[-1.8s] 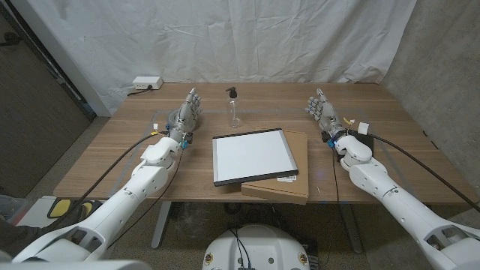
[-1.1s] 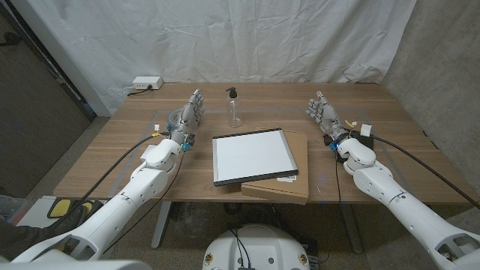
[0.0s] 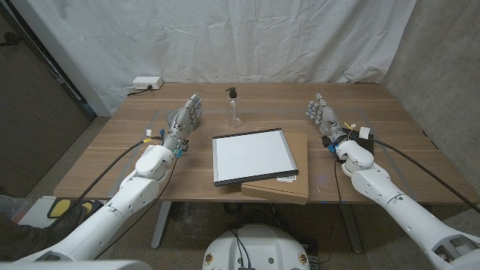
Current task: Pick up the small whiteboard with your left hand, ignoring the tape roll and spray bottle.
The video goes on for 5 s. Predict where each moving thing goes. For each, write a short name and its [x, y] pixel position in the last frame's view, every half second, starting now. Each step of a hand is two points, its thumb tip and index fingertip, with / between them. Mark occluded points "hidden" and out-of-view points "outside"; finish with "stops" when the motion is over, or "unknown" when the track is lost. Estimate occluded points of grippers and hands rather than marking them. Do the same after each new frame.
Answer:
left robot hand: [197, 94]/[200, 101] [197, 96]/[199, 102] [197, 98]/[200, 103] [196, 101]/[199, 106] [195, 106]/[196, 108] [195, 113]/[194, 108] [196, 120]/[191, 107] [199, 129]/[191, 109] [201, 137]/[190, 112] [200, 142]/[187, 115] [200, 145]/[186, 116]
right robot hand: [318, 94]/[311, 103] [319, 93]/[311, 102] [321, 93]/[312, 102] [321, 94]/[312, 102] [321, 94]/[312, 103] [322, 94]/[314, 102] [323, 94]/[315, 101] [324, 94]/[316, 102] stops

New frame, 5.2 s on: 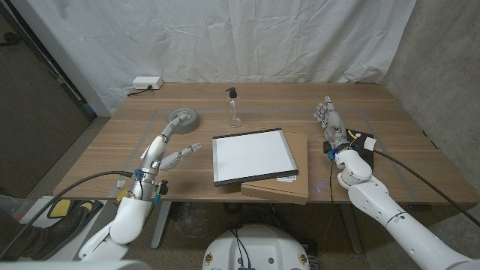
left robot hand: [201, 146]/[185, 116] [205, 149]/[187, 120] [207, 153]/[191, 121] [207, 156]/[193, 121] [206, 158]/[195, 123] [204, 160]/[196, 125] [203, 164]/[197, 127] [205, 169]/[200, 131] [208, 173]/[204, 134] [211, 176]/[210, 138] [212, 178]/[215, 140]

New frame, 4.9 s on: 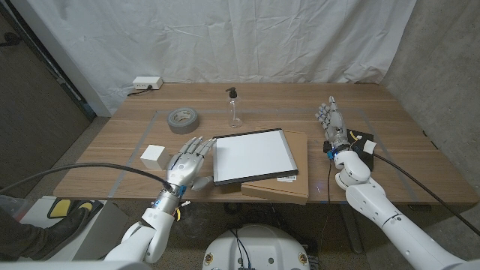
left robot hand: [212, 178]/[215, 140] [213, 178]/[215, 140] [213, 175]/[215, 137] [214, 175]/[221, 139] [215, 178]/[226, 143] [217, 177]/[229, 145] [218, 171]/[231, 144] [220, 165]/[232, 144] [221, 161]/[232, 145] [222, 158]/[232, 145] [223, 156]/[233, 143]

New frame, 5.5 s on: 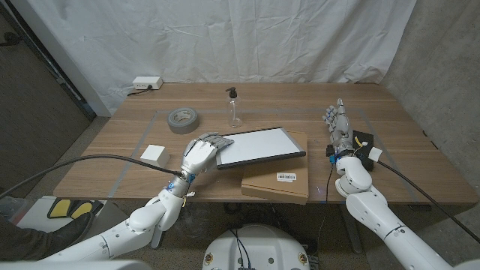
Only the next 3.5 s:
small black-framed whiteboard: [256, 146] [255, 145] [253, 141] [253, 137] [253, 133] [255, 129] [257, 123] [258, 117]
left robot hand: [224, 153]/[233, 142] [224, 149]/[233, 136] [224, 144]/[233, 131] [224, 138]/[233, 125] [225, 134]/[233, 120] [227, 130]/[235, 116] [227, 124]/[236, 110] [229, 118]/[238, 102]
right robot hand: [340, 99]/[331, 106] [340, 100]/[331, 107] [341, 99]/[331, 106] [342, 98]/[333, 106] [345, 99]/[335, 106] [348, 98]/[337, 105] stops

